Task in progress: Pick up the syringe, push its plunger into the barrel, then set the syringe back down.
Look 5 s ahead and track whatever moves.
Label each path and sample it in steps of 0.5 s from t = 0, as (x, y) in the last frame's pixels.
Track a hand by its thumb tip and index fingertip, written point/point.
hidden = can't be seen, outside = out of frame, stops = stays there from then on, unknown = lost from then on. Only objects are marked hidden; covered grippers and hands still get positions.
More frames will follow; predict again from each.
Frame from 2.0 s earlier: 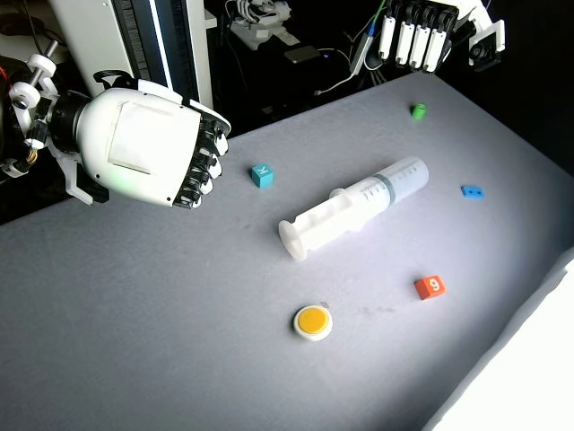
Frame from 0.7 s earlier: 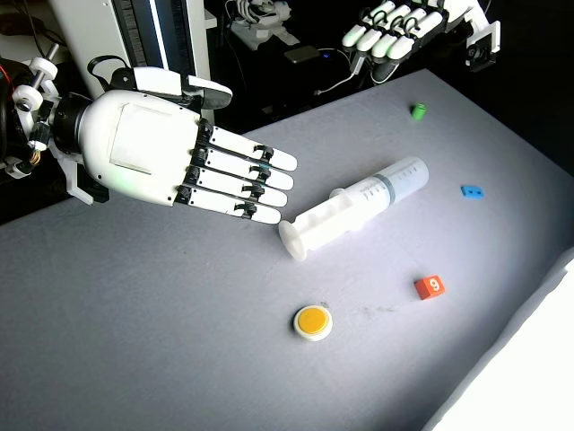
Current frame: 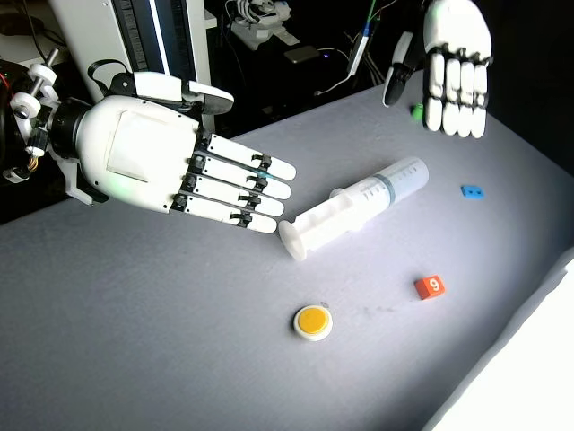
large translucent plastic syringe: (355, 206) (355, 206) (355, 206) (355, 205) (354, 204) (352, 203) (349, 201) (348, 197) (356, 181) (372, 173) (377, 171)
left robot hand: (232, 101)/(295, 173) (234, 102)/(295, 174) (234, 103)/(295, 175) (234, 102)/(296, 172) (235, 99)/(298, 168) (238, 98)/(301, 169) (244, 99)/(305, 174) (250, 97)/(311, 176) (257, 82)/(321, 168) (274, 69)/(326, 193) (291, 71)/(336, 191)
right robot hand: (387, 105)/(432, 129) (361, 117)/(415, 167) (355, 135)/(403, 187) (349, 154)/(393, 205) (352, 166)/(393, 213) (352, 171)/(387, 214) (351, 172)/(378, 212) (351, 169)/(373, 207) (354, 149)/(381, 190) (367, 140)/(398, 186) (370, 139)/(401, 185)

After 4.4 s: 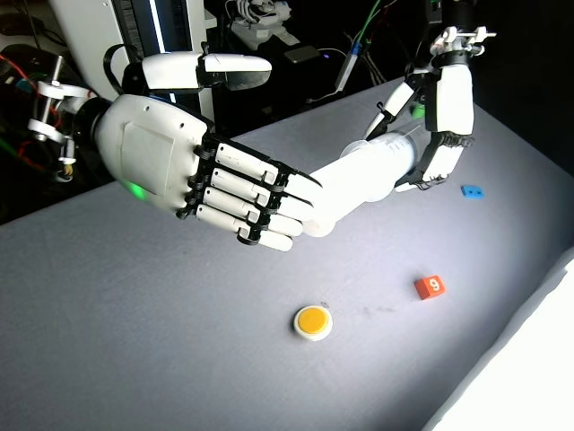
large translucent plastic syringe: (371, 173) (376, 171) (381, 169) (389, 164) (399, 156) (399, 154) (389, 154) (383, 164) (378, 175) (369, 178) (362, 183)
left robot hand: (271, 68)/(324, 193) (287, 70)/(334, 192) (304, 73)/(345, 190) (321, 71)/(357, 179) (339, 62)/(372, 158) (339, 58)/(373, 154) (313, 58)/(355, 170) (276, 87)/(322, 193) (250, 113)/(300, 205) (253, 106)/(307, 196) (256, 101)/(313, 189)
right robot hand: (366, 140)/(397, 187) (369, 139)/(401, 185) (373, 139)/(404, 183) (375, 138)/(406, 181) (379, 135)/(406, 179) (378, 133)/(404, 179) (371, 132)/(396, 183) (368, 143)/(391, 190) (365, 156)/(386, 198) (357, 160)/(375, 202) (351, 162)/(370, 205)

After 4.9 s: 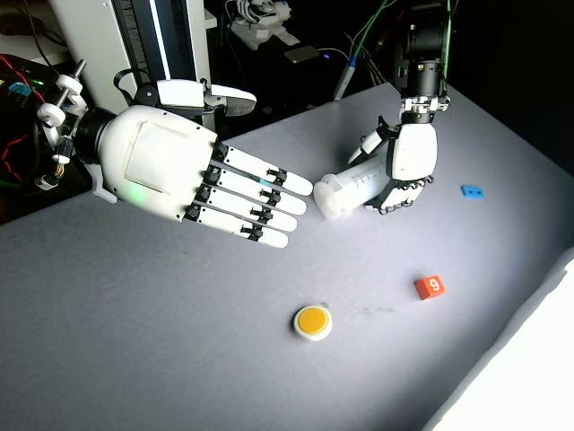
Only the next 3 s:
large translucent plastic syringe: (361, 181) (364, 187) (366, 193) (368, 197) stops
left robot hand: (256, 101)/(312, 189) (257, 102)/(316, 187) (258, 103)/(320, 184) (259, 103)/(308, 180) (259, 109)/(248, 169) (256, 141)/(240, 164) (262, 143)/(247, 166)
right robot hand: (350, 163)/(367, 206) (354, 155)/(384, 203) (357, 146)/(401, 200) (359, 126)/(409, 176) (361, 71)/(387, 85) (395, 63)/(393, 76) (395, 51)/(391, 62)

